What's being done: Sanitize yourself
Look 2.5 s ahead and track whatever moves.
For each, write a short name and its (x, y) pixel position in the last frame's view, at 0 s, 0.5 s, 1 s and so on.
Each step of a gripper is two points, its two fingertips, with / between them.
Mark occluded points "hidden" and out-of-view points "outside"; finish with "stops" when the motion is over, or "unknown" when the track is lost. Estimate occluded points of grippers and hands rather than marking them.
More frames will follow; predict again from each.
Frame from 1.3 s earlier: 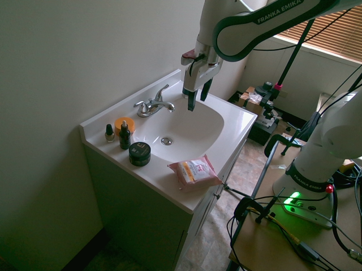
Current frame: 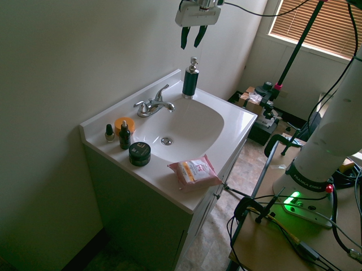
robot gripper: (183, 49)/(196, 47) (189, 53)/(195, 52) (193, 55)/(194, 55) (195, 57)/(197, 57) (193, 52)/(195, 52) (192, 47)/(194, 47)

